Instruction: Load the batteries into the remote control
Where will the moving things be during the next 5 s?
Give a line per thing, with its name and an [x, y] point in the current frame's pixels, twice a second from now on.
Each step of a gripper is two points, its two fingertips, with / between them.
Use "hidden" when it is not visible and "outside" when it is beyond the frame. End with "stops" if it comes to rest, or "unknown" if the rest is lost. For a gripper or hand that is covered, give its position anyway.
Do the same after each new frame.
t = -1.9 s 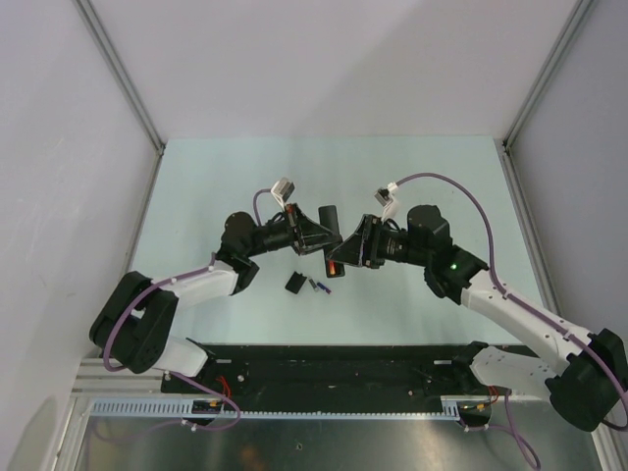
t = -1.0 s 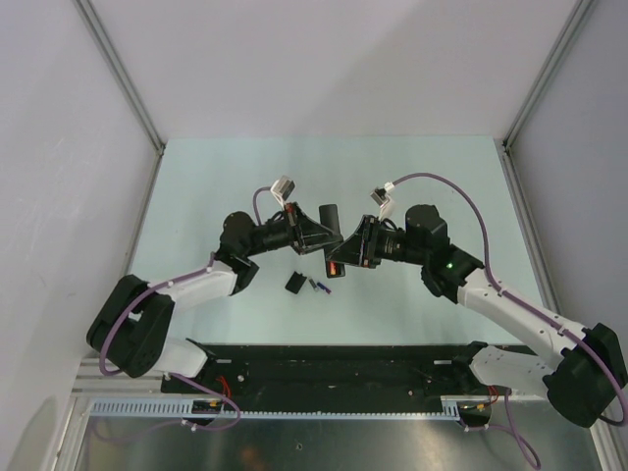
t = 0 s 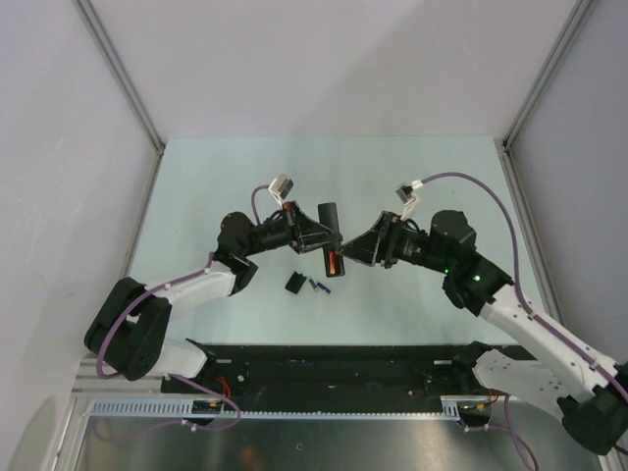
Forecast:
black remote control: [331, 239] [300, 250] [286, 257] [285, 262] [285, 263] [285, 264] [284, 264] [284, 264] [284, 266] stops
red-orange battery: [332, 263] [303, 273] [291, 279] [289, 284] [289, 285] [289, 285] [288, 286] [287, 286] [286, 288] stops
robot's left gripper: [341, 234]/[341, 234] [306, 243]/[306, 243] [295, 254]/[295, 254] [293, 257]/[293, 257] [293, 258]/[293, 257] [293, 258]/[293, 258] [293, 258]/[293, 258] [292, 258]/[292, 258] [292, 260]/[292, 260] [293, 263]/[294, 263] [295, 265]/[295, 265]
robot's right gripper: [338, 249]/[348, 249] [350, 267]/[365, 267] [330, 287]/[342, 282] [329, 289]/[340, 282] [325, 287]/[335, 280] [326, 289]/[336, 283] [327, 286]/[331, 283] [345, 276]/[345, 276] [354, 267]/[354, 267] [355, 270]/[355, 270] [355, 276]/[357, 271]

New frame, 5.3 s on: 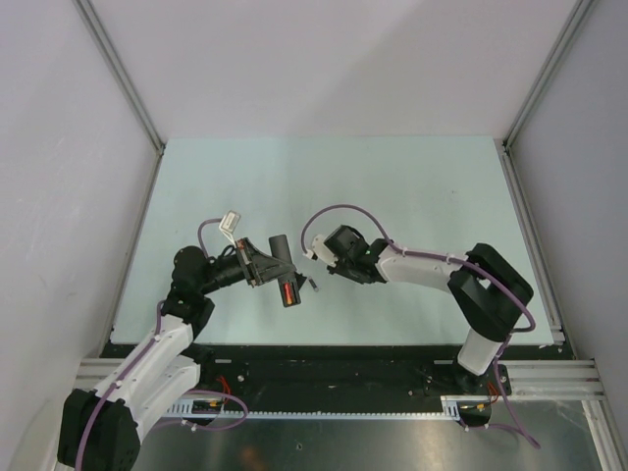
robot's right gripper: [357, 271]/[360, 265] [357, 240]/[381, 235] [342, 261]/[369, 270] [344, 269]/[370, 277] [344, 269]/[368, 276] [343, 267]/[365, 274] [346, 268]/[365, 273] [349, 268]/[363, 272] [351, 263]/[365, 259] [360, 268]/[368, 255] [363, 274]/[369, 261]

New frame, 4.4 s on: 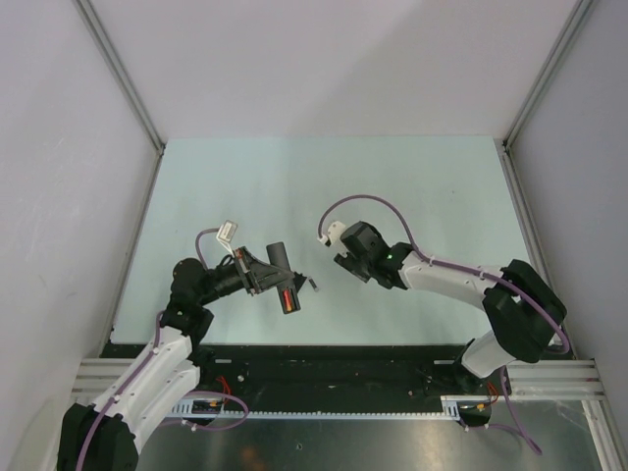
robot's right gripper: [360, 266]/[368, 255] [363, 272]/[369, 260] [362, 275]/[368, 263] [362, 275]/[369, 263] [361, 274]/[372, 257] [362, 224]/[387, 223] [358, 250]/[372, 259] [364, 268]/[376, 275] [363, 273]/[374, 279] [360, 268]/[370, 274] [362, 271]/[369, 275]

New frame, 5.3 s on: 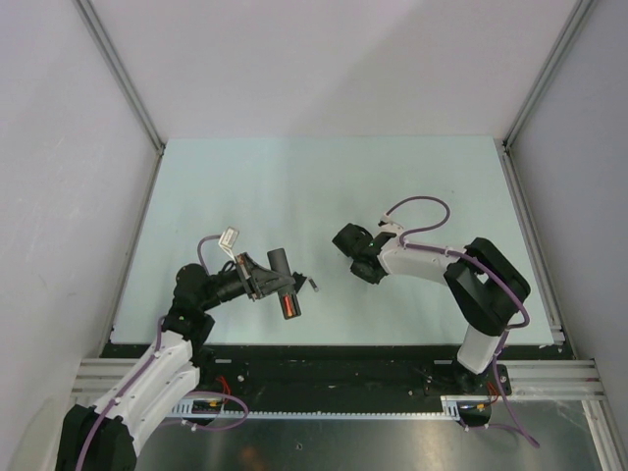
black remote control: [284, 284] [285, 279] [294, 265] [309, 253] [312, 253] [311, 253] [311, 254] [311, 255] [312, 255] [313, 254] [316, 252]
red-orange battery: [287, 306] [289, 302] [300, 286] [314, 273] [319, 273] [318, 274] [318, 276] [318, 277] [319, 277] [321, 275] [324, 273]
blue-purple battery: hidden hidden hidden [342, 280] [327, 274] [325, 272] [324, 273] [324, 274] [324, 274] [326, 273] hidden
robot's left gripper: [293, 278]/[294, 278] [293, 277]/[293, 277] [302, 257]/[303, 257] [320, 250]/[321, 250] [322, 245]/[323, 245] [321, 248]/[322, 248] [321, 249]/[322, 248] [322, 250]/[322, 250] [322, 251]/[322, 251] [325, 249]/[325, 248] [328, 246]/[328, 245]
robot's right gripper: [363, 272]/[368, 274] [372, 272]/[372, 272] [367, 276]/[367, 276] [346, 290]/[346, 290] [332, 291]/[332, 291] [330, 286]/[330, 286] [330, 285]/[330, 285] [329, 283]/[329, 283] [328, 283]/[328, 283] [331, 280]/[331, 280] [334, 276]/[334, 276]

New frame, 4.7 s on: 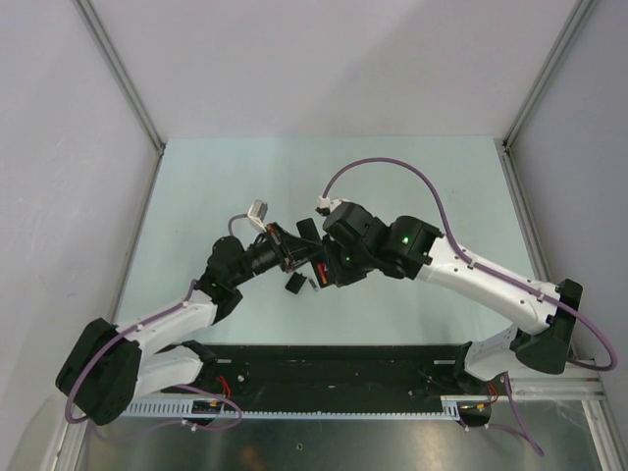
black remote control: [315, 252] [317, 251] [319, 250] [320, 250] [320, 249] [322, 248] [323, 250] [326, 256] stops
robot's left gripper: [326, 246]/[326, 246] [328, 246]/[328, 245] [330, 244]/[330, 244] [330, 243]/[330, 242] [330, 243]/[330, 242] [331, 242]/[331, 241] [332, 243]/[332, 242] [335, 250]/[335, 250] stops
robot's right gripper: [332, 278]/[332, 278] [333, 276]/[336, 275] [333, 275]/[340, 272] [332, 274]/[345, 269] [333, 274]/[346, 268] [329, 271]/[344, 266] [326, 267]/[343, 261] [338, 265]/[359, 260] [333, 278]/[348, 266] [331, 287]/[345, 276] [325, 280]/[336, 274]

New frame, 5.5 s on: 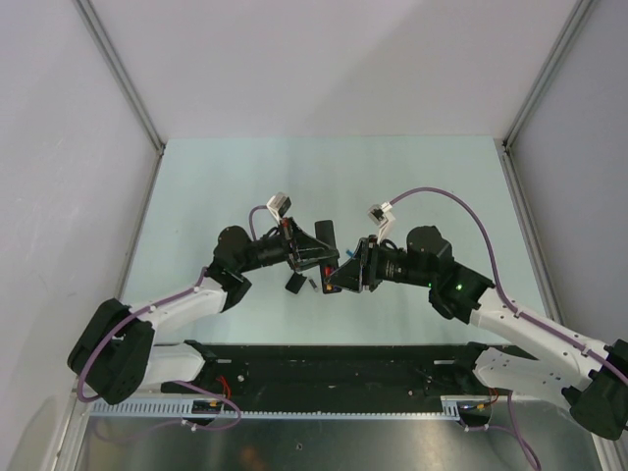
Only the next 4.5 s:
black remote control: [328, 257] [328, 256] [328, 257] [329, 257] [329, 259] [324, 259] [299, 260] [284, 263] stops
red-orange battery: [329, 280] [329, 279] [329, 280] [329, 281] [329, 282] [325, 281] [303, 281] [290, 286] stops
blue-purple battery: [334, 279] [334, 278] [334, 279] [334, 281] [334, 282] [330, 281] [308, 280] [295, 285] stops
robot's left gripper: [339, 252]/[339, 251] [338, 251]/[338, 250] [339, 252]/[339, 251] [339, 252]/[339, 252] [340, 254]/[339, 253] [339, 254]/[339, 254] [306, 253]/[306, 252] [293, 257]/[293, 256] stops
robot's right gripper: [325, 278]/[331, 275] [327, 278]/[328, 277] [323, 277]/[332, 274] [325, 270]/[330, 269] [322, 271]/[330, 269] [338, 265]/[348, 263] [351, 263]/[367, 263] [309, 279]/[319, 278] [292, 279]/[299, 279] [299, 287]/[308, 288]

